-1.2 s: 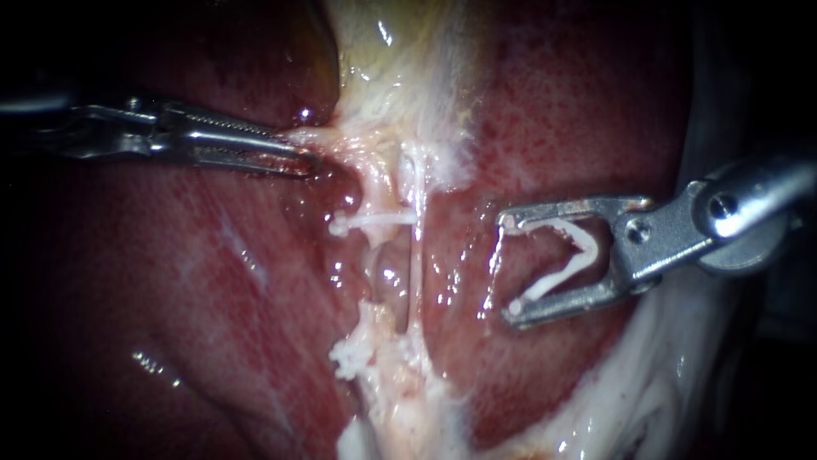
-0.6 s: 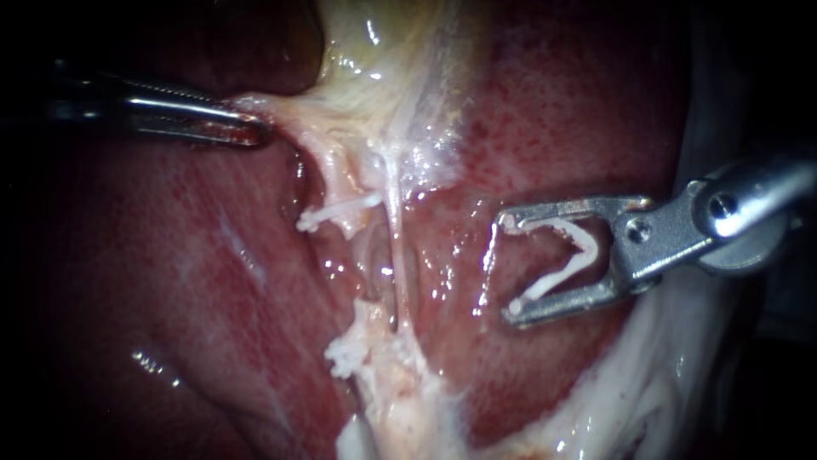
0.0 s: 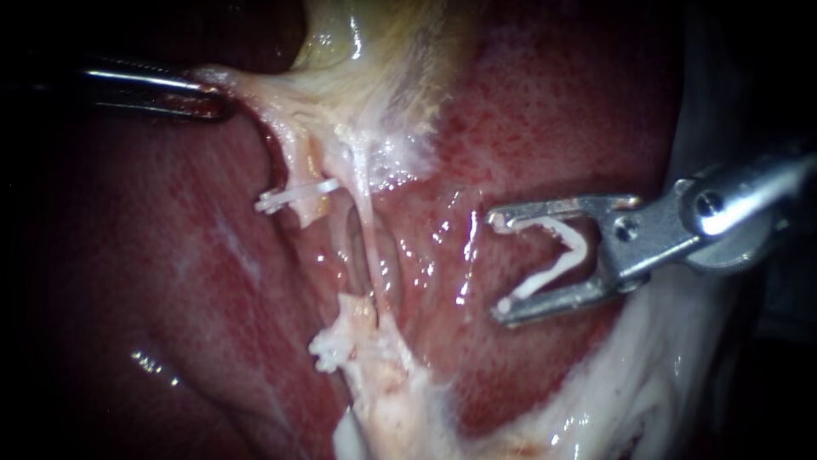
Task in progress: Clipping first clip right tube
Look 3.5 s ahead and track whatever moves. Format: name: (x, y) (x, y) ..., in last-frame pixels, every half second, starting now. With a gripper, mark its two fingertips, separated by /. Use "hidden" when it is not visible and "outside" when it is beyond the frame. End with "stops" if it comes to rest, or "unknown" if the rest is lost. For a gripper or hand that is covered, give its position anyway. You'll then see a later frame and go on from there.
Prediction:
white surgical clip: (545, 258) (479, 286) (444, 300) (414, 312) (402, 322) (389, 332) (386, 336) (369, 344)
left gripper: (230, 93)/(226, 112) (239, 97)/(235, 115) (242, 99)/(238, 116) stops
right gripper: (490, 218)/(497, 316) (430, 256)/(430, 340) (401, 273)/(398, 348) (375, 290)/(370, 357) (360, 300)/(357, 367) (345, 310)/(343, 377) (337, 321)/(338, 386) (324, 340)/(325, 367)

